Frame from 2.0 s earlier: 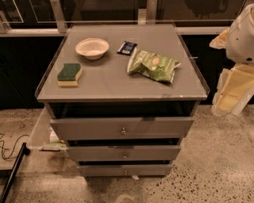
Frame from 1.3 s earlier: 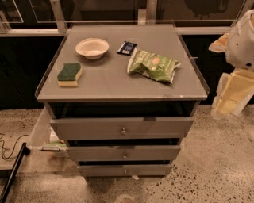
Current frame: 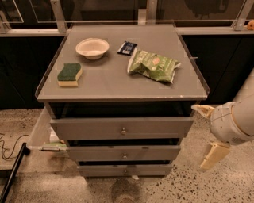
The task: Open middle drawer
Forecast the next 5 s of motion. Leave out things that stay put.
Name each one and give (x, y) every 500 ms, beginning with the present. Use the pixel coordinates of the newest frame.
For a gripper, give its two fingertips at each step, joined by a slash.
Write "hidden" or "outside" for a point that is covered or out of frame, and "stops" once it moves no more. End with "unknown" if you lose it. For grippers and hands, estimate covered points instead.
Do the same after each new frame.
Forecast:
robot gripper: (192, 107)/(202, 169) (183, 116)/(192, 176) (174, 128)/(181, 182) (165, 140)/(169, 187) (162, 144)/(165, 189) (157, 142)/(160, 186) (155, 140)/(157, 184) (156, 140)/(159, 182) (158, 139)/(160, 179) (158, 139)/(158, 175) (156, 139)/(156, 174)

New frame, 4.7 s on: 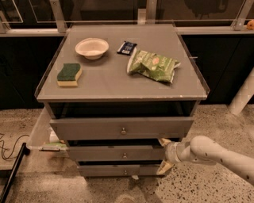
robot gripper: (158, 138)/(157, 174) (155, 139)/(155, 174) (152, 139)/(154, 175) (151, 140)/(152, 172) (146, 143)/(147, 162) (143, 150)/(145, 157) (150, 160)/(151, 163) (151, 157)/(152, 166) (152, 146)/(153, 174) (152, 139)/(153, 180) (149, 139)/(151, 180)

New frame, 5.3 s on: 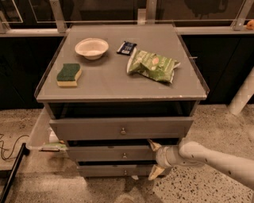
gray drawer with metal knob: (123, 151) (123, 151) (123, 151) (123, 152) (123, 153) (122, 155) (123, 156) (122, 156) (122, 157) stops
robot gripper: (148, 140)/(149, 180) (148, 140)/(148, 177) (146, 142)/(145, 167) (145, 144)/(144, 159) (144, 147)/(144, 158) (145, 150)/(145, 161) (145, 151)/(146, 162) (146, 152)/(147, 163) (147, 153)/(148, 165) (149, 156)/(150, 173) (152, 150)/(155, 184)

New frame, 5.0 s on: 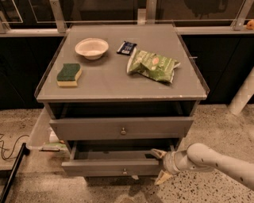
gray drawer with metal knob: (122, 159) (122, 159) (122, 161) (122, 166) (121, 167) stops
robot gripper: (152, 150)/(155, 184) (151, 155)/(152, 175) (152, 162)/(152, 174) (154, 172)/(154, 184) (156, 174)/(155, 187) (156, 174)/(155, 187) (159, 172)/(160, 195) (163, 168)/(163, 200) (162, 173)/(161, 191) (162, 175)/(161, 191) (162, 176)/(161, 191)

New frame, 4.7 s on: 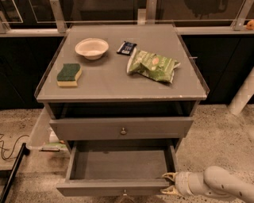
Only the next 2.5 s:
robot gripper: (162, 176)/(161, 191) (163, 176)/(161, 191) (163, 177)/(161, 192) (163, 177)/(162, 192) (163, 176)/(162, 195) (163, 175)/(162, 198)

